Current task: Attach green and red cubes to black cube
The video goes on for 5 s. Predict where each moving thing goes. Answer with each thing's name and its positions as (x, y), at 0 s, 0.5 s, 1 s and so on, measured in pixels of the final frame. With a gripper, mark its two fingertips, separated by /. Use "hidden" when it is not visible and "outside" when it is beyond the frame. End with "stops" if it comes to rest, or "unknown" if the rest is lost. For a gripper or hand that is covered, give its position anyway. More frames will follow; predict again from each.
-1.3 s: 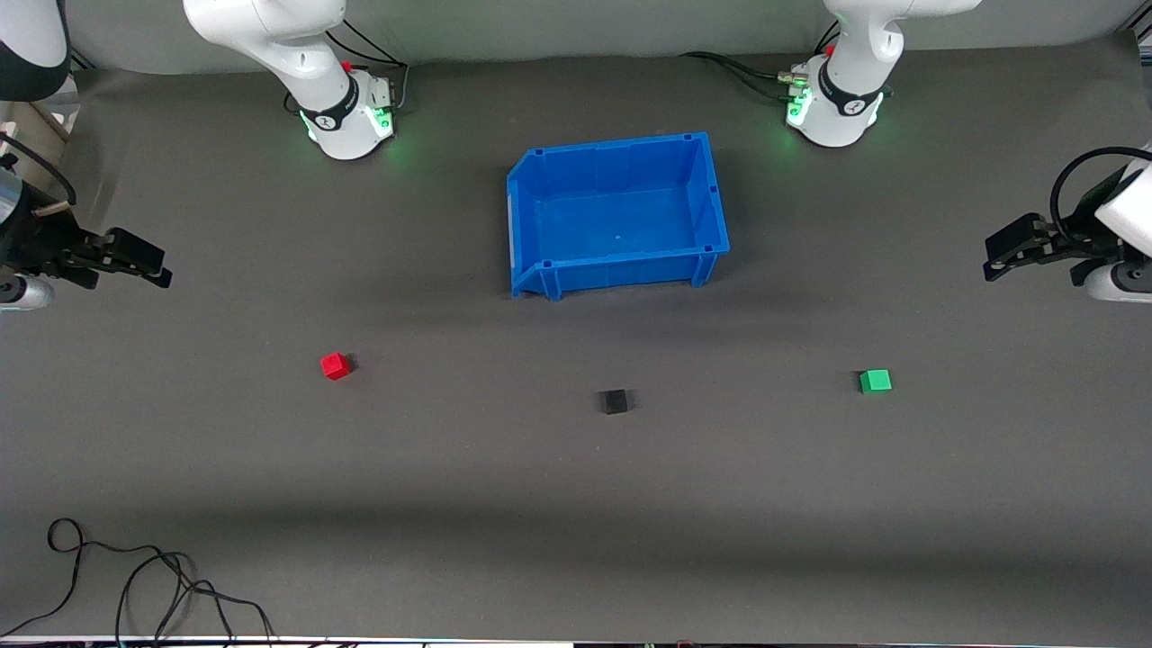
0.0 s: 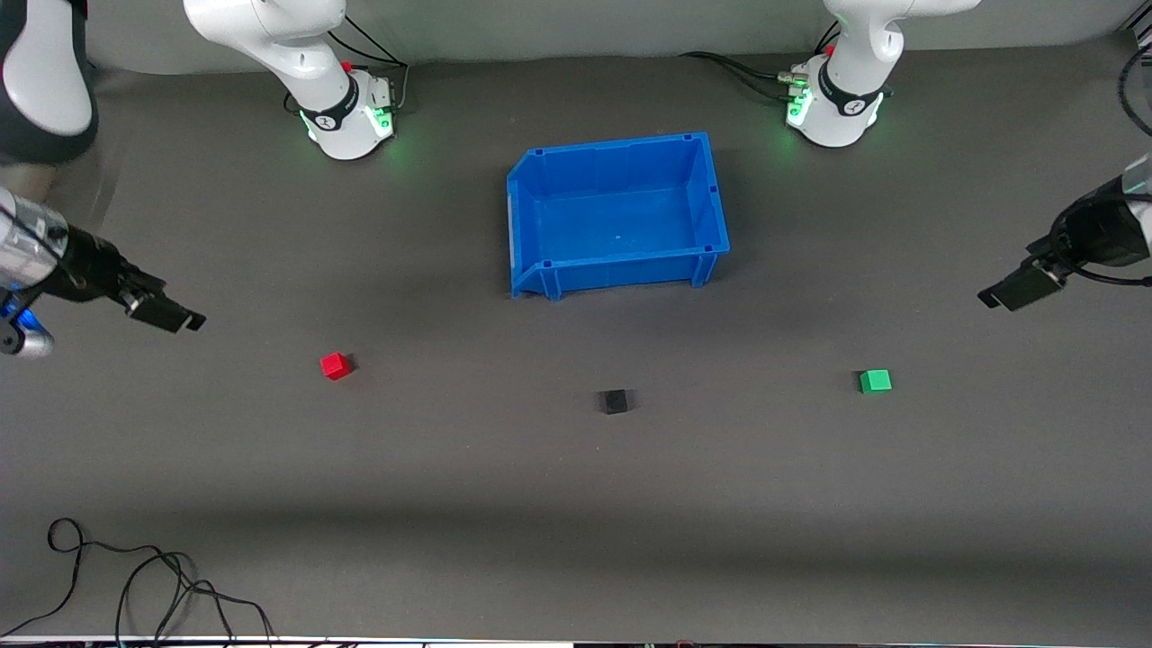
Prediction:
red cube: (335, 365) (335, 365) (335, 365) (335, 365) (335, 365) (335, 365) (341, 371) (361, 390) (443, 405) (523, 412) (564, 407)
green cube: (875, 380) (875, 380) (875, 380) (875, 380) (875, 380) (875, 380) (875, 380) (875, 382) (852, 400) (769, 415) (698, 416)
robot's left gripper: (986, 300)/(1028, 255) (1002, 324)/(1008, 261) (962, 362)/(956, 303) (929, 399)/(915, 346) (908, 418)/(892, 369) (892, 410)/(877, 363) (887, 406)/(873, 360) (877, 394)/(872, 376) (870, 414)/(864, 394) (768, 429)/(766, 409) (693, 430)/(692, 411)
robot's right gripper: (167, 293)/(202, 326) (233, 330)/(252, 368) (267, 326)/(282, 369) (316, 330)/(324, 374) (324, 338)/(335, 381) (333, 343)/(344, 373) (330, 363)/(336, 381) (361, 384)/(363, 404) (451, 401)/(447, 423) (538, 400)/(532, 420) (567, 400)/(566, 420)

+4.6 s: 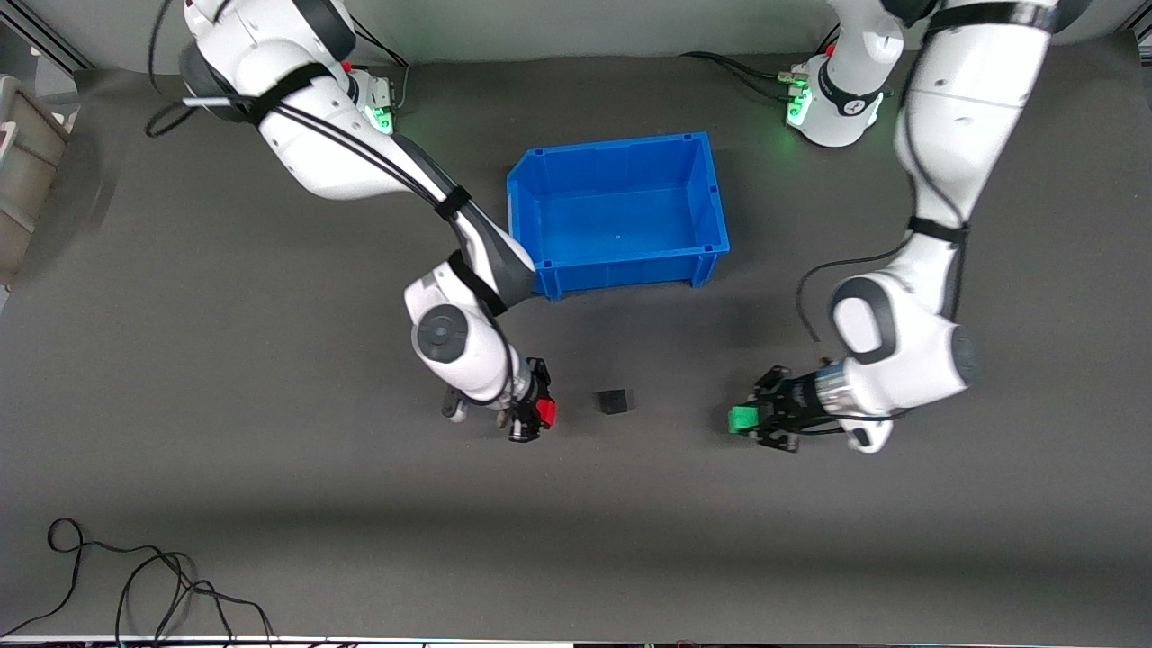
red cube: (544, 412) (571, 405) (585, 398) stops
green cube: (742, 418) (683, 415) (645, 405) (633, 400) stops
robot's left gripper: (741, 432)/(740, 412) (680, 429)/(678, 410) (641, 419)/(638, 400) (634, 415)/(630, 397) (628, 414)/(624, 390) (657, 436)/(650, 389) (768, 452)/(770, 400) (890, 421)/(919, 378) (942, 354)/(1002, 343) (981, 299)/(1054, 297) (990, 279)/(1070, 283)
robot's right gripper: (549, 405)/(545, 425) (574, 398)/(574, 417) (585, 390)/(586, 409) (593, 390)/(593, 409) (593, 394)/(592, 413) (593, 394)/(592, 414) (588, 389)/(586, 434) (478, 380)/(476, 431) (357, 327)/(386, 373) (209, 308)/(252, 341) (138, 293)/(191, 313)

